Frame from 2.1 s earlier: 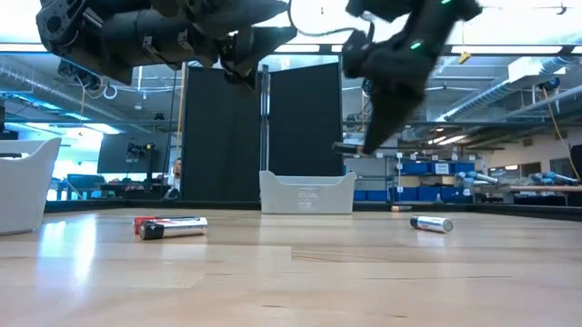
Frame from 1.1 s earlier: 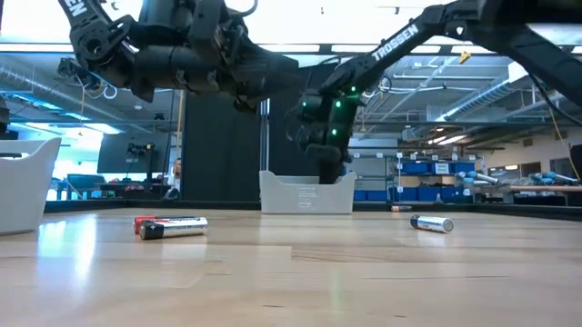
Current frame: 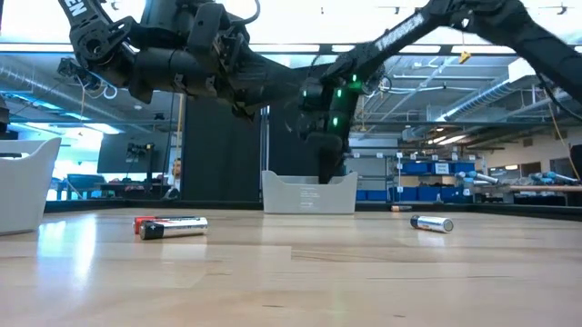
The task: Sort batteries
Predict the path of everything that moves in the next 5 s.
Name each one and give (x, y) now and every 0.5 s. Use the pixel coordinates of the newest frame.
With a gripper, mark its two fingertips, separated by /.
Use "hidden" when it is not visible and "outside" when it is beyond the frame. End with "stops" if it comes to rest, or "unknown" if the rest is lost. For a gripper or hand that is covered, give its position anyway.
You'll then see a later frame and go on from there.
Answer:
silver and black battery: (174, 228) (174, 228) (174, 228) (174, 228) (175, 228) (178, 227) (207, 211) (301, 118) hidden hidden hidden
robot's left gripper: (298, 89)/(295, 75) (262, 101)/(261, 96) (212, 118)/(212, 113) (185, 175)/(178, 163) (170, 219)/(173, 216) (166, 230)/(169, 230) (177, 223)/(176, 223) (289, 120)/(289, 117) (347, 22)/(347, 22) (297, 47)/(297, 46) (294, 62)/(294, 61)
robot's right gripper: (320, 183)/(324, 183) (337, 152)/(337, 153) (362, 115)/(362, 115) (361, 88)/(361, 89) (361, 73)/(361, 73) (362, 73)/(362, 73) (370, 73)/(370, 74) (381, 40)/(380, 42) (395, 4)/(394, 10) (394, 5)/(392, 12) (550, 2)/(541, 14)

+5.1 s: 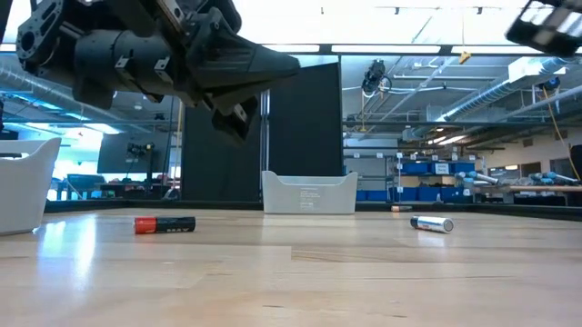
robot's left gripper: (295, 67)/(295, 66) (295, 74)/(295, 73) (294, 94)/(294, 93) (294, 94)/(294, 94) (294, 97)/(294, 96) (294, 97)/(294, 96) (294, 97)/(294, 97) (295, 98)/(295, 97) (295, 98)/(295, 97) (296, 98)/(296, 98) (288, 118)/(288, 118)

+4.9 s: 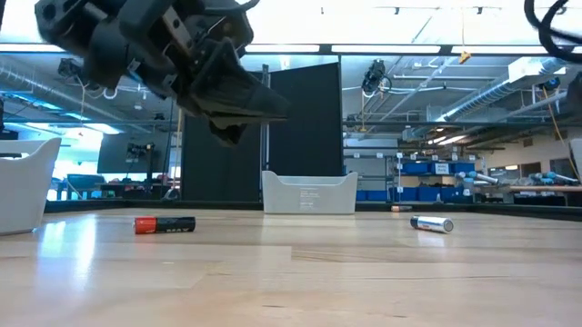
robot's left gripper: (287, 111)/(287, 111) (303, 105)/(303, 105) (295, 130)/(295, 130) (295, 132)/(295, 132) (296, 133)/(296, 133) (296, 133)/(296, 133) (297, 129)/(297, 128) (310, 60)/(310, 60) (268, 54)/(268, 53) (277, 97)/(277, 97) (277, 102)/(277, 102)
robot's right gripper: outside outside outside outside outside outside (551, 158)/(551, 158) (547, 156)/(546, 156) (425, 139)/(425, 139) (381, 160)/(381, 160) (394, 185)/(394, 185)

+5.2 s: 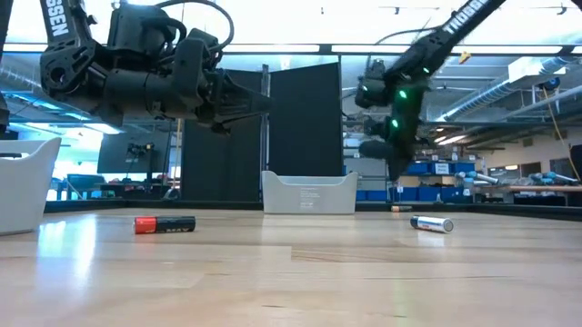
robot's right gripper: (394, 182)/(394, 182) (387, 190)/(387, 190) (388, 195)/(389, 195) (395, 202)/(395, 202) (396, 205)/(397, 205) (401, 202)/(402, 202) (405, 205)/(406, 205) (409, 212)/(410, 212) (400, 197)/(400, 197) (401, 208)/(401, 208) (399, 209)/(399, 209)

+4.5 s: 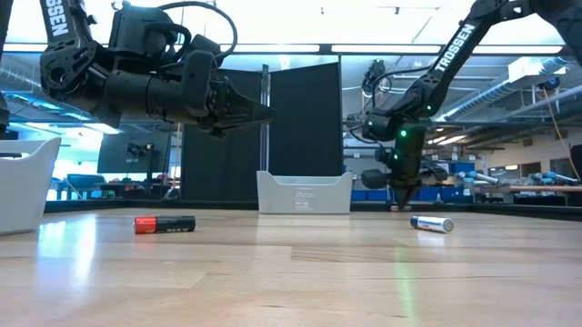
copper-top battery: (401, 209) (403, 209) (404, 209) (410, 209) (416, 210) (425, 210) (437, 210) (444, 210) (441, 206) (431, 194) (404, 174)
robot's right gripper: (401, 208)/(401, 208) (399, 209)/(399, 209) (398, 204)/(399, 204) (408, 208)/(408, 207) (413, 183)/(415, 182) (429, 193)/(426, 190) (442, 200)/(431, 196) (450, 216)/(436, 212) (450, 216)/(441, 213) (446, 215)/(443, 214) (407, 175)/(405, 174)

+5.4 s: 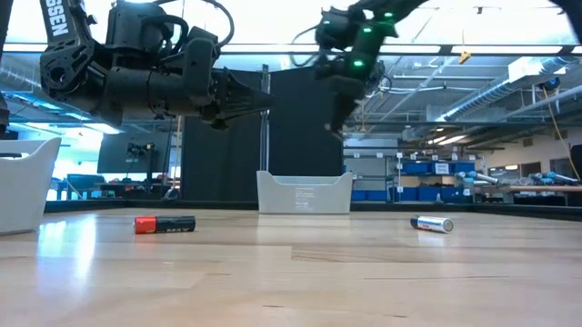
robot's right gripper: (334, 132)/(335, 131) (307, 172)/(308, 171) (313, 190)/(316, 190) (316, 196)/(319, 196) (316, 202)/(321, 202) (308, 181)/(316, 181) (307, 156)/(308, 156) (276, 152)/(276, 152) (272, 170)/(272, 170) (301, 147)/(301, 147) (336, 154)/(336, 154)

